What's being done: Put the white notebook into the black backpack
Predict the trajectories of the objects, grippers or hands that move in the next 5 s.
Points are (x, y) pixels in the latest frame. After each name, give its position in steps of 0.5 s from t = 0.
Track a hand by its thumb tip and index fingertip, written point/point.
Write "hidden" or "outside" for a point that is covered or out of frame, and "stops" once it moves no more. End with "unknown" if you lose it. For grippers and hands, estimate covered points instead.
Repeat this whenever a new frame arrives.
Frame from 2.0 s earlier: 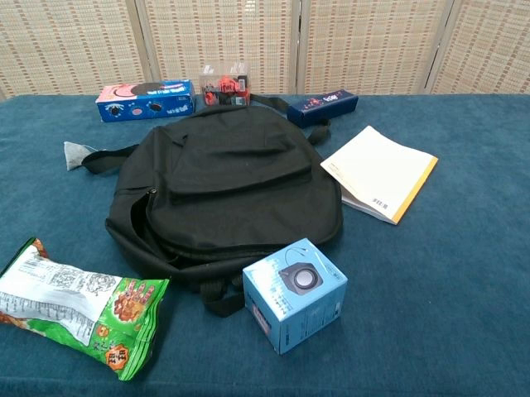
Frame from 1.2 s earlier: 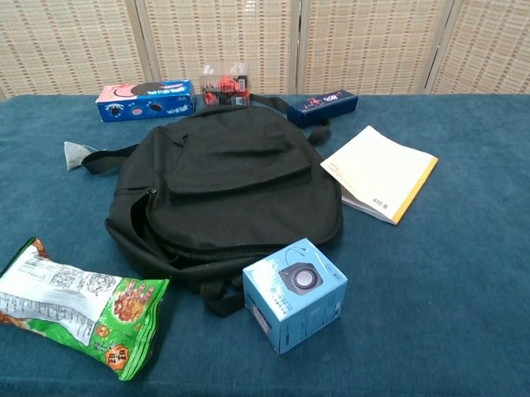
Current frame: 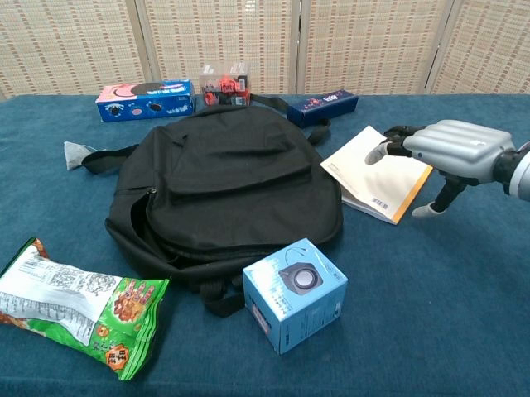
white notebook with yellow spine: (379, 173) (379, 173) (378, 172) (378, 171) (373, 169) (367, 163) (360, 154) (357, 150) (357, 148) (365, 142) (412, 107)
right robot hand: (414, 213)/(368, 162) (402, 220)/(357, 171) (398, 222)/(354, 176) (397, 221)/(356, 178) (387, 216)/(353, 183) (380, 200)/(352, 174) (372, 172)/(350, 157) (370, 160)/(349, 139) (369, 157)/(361, 145) (378, 143)/(375, 134) (415, 91)/(412, 79)

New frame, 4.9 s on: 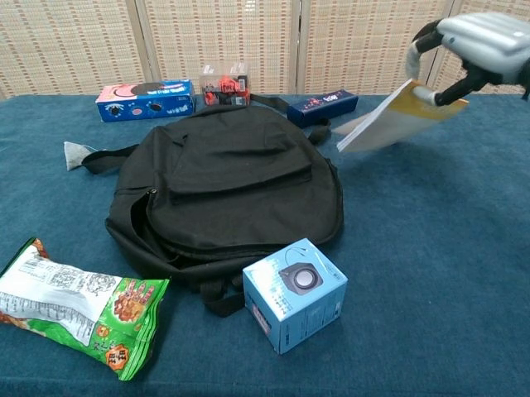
white notebook with yellow spine: (395, 118) (482, 60) (523, 51) (526, 66) (527, 70) (528, 73) (528, 70) (528, 51) (485, 41) (345, 49) (241, 105)
black backpack: (225, 194) (225, 194) (225, 194) (225, 194) (225, 194) (226, 194) (225, 194) (224, 193) (225, 176) (225, 163) (224, 162)
left robot hand: outside outside (75, 153)/(126, 98) (153, 208)/(204, 164) (172, 243)/(224, 198) (195, 244)/(237, 203) (212, 218)/(219, 204) (210, 183)/(211, 169) (182, 116)/(177, 102) (169, 90)/(165, 77) (168, 87)/(164, 74)
right robot hand: (415, 91)/(412, 79) outside outside outside outside outside outside outside outside outside (226, 53)/(219, 38)

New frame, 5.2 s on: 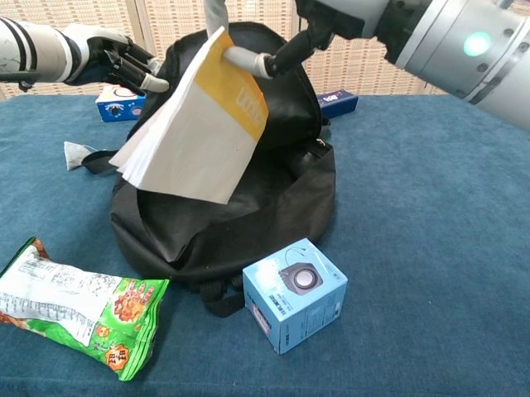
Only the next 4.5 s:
white notebook with yellow spine: (200, 128) (218, 187) (238, 195) (232, 188) (223, 180) (225, 180) (233, 182) (236, 184) hidden hidden
black backpack: (224, 161) (220, 157) (219, 156) (217, 154) (217, 155) (216, 156) (216, 156) (219, 165) (222, 184) (222, 194)
left robot hand: (167, 86)/(164, 73) (155, 86)/(152, 71) (147, 89)/(144, 74) (141, 91)/(138, 75) (143, 92)/(140, 75) (143, 94)/(140, 78) (141, 97)/(138, 81) (139, 104)/(142, 97) (116, 98)/(127, 95) (53, 97)/(64, 84)
right robot hand: (226, 53)/(219, 38) (240, 125)/(232, 116) (279, 148)/(272, 141) (277, 155)/(271, 150) (266, 155)/(260, 151) (272, 167)/(251, 153) (311, 163)/(257, 109) (389, 140)/(326, 52) (458, 120)/(409, 28) outside

